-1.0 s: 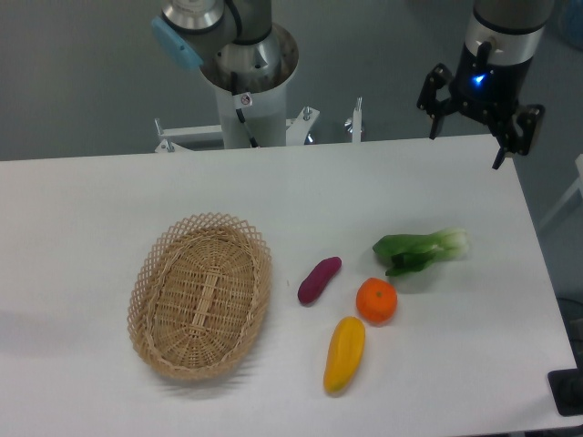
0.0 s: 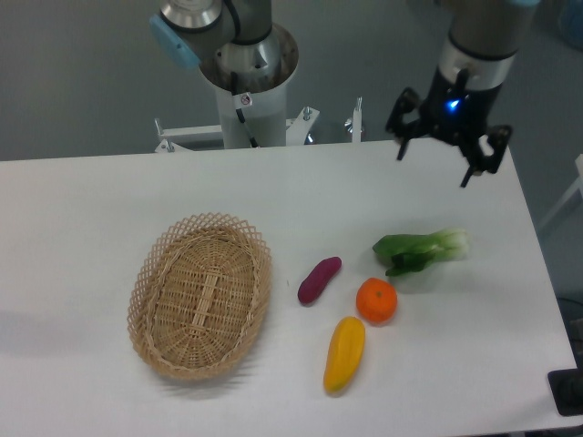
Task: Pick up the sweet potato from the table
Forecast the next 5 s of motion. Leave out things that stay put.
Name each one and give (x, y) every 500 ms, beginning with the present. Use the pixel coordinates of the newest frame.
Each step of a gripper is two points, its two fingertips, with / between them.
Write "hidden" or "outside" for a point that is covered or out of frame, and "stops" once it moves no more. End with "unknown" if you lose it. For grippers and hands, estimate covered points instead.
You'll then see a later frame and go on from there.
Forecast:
purple sweet potato: (319, 280) (319, 280) (319, 280) (319, 280) (319, 280) (319, 280) (319, 280) (319, 280) (324, 279) (326, 273) (337, 255)
gripper: (463, 180)/(404, 156) (376, 235)/(319, 218) (329, 275)/(283, 250) (331, 281)/(290, 255) (336, 277)/(297, 252) (337, 278)/(300, 254) (338, 285)/(302, 262) (329, 281)/(314, 272) (335, 279)/(320, 271) (337, 278)/(320, 270) (350, 256)/(329, 247)

